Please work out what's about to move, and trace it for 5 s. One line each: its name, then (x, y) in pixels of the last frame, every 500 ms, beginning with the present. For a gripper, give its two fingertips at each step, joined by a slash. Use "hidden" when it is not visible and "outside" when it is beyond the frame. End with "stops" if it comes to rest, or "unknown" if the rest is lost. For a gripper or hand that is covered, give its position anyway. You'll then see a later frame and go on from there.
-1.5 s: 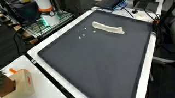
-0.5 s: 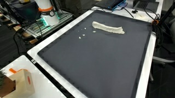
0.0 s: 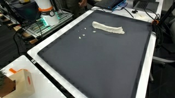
blue plastic scoop: hidden hidden hidden hidden hidden hidden hidden (97, 0) (100, 2) (103, 5) (105, 9)
gripper: outside outside outside outside outside outside outside outside outside (99, 4)/outside (100, 8)/(104, 2)

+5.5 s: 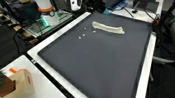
blue plastic scoop: (105, 11) (105, 12) (102, 14) (98, 15) (94, 16) (84, 13) (81, 13) (82, 16) (84, 17) (86, 17) (89, 17)
gripper: (100, 10)/(104, 5) (100, 12)/(104, 7) (99, 13)/(104, 8) (97, 13)/(102, 9) (91, 12)/(97, 10) (82, 7)/(89, 7) (81, 6)/(88, 8) (83, 10)/(89, 13) (85, 10)/(91, 14) (88, 11)/(93, 15) (93, 11)/(97, 15)

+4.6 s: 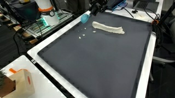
blue plastic scoop: (86, 17) (90, 17) (95, 17) (100, 17) (104, 13) (106, 6) (107, 1) hidden hidden hidden (116, 1)
gripper: (89, 11)/(94, 15) (94, 11)/(98, 15) (98, 10)/(102, 13) (104, 10)/(108, 12) (108, 4)/(112, 7) outside outside outside outside outside outside

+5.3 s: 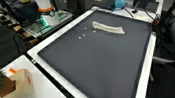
blue plastic scoop: (120, 2) (117, 9) hidden hidden hidden hidden hidden hidden hidden hidden hidden
gripper: outside (117, 9)/(118, 2) (117, 17)/(119, 10) (118, 23)/(120, 16) (117, 27)/(119, 20) (118, 29)/(120, 23) (117, 32)/(120, 26) (117, 33)/(121, 28) stops

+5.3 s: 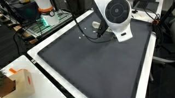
blue plastic scoop: hidden hidden hidden hidden hidden (122, 19) (117, 10) (111, 8) (105, 5) (103, 10) (98, 17)
gripper: (118, 34)/(120, 28) (117, 34)/(121, 28) (118, 33)/(121, 28) (119, 32)/(122, 26) (122, 29)/(125, 23) (123, 16)/(127, 10) (118, 5)/(122, 1) outside outside (105, 3)/(110, 2) (101, 10)/(105, 12)

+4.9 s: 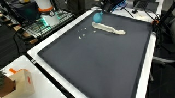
blue plastic scoop: (98, 17) (95, 19) (98, 21) (102, 24) (106, 25) (111, 25) (116, 23) (116, 20) (112, 16) (106, 14) (101, 13)
gripper: (101, 9)/(106, 11) (99, 12)/(103, 15) (102, 15)/(105, 18) (106, 17)/(109, 20) (111, 16)/(113, 20) (117, 16)/(119, 19) (121, 15)/(122, 17) (123, 10)/(124, 12) (118, 6)/(119, 9) (112, 6)/(113, 8) (106, 6)/(107, 7)

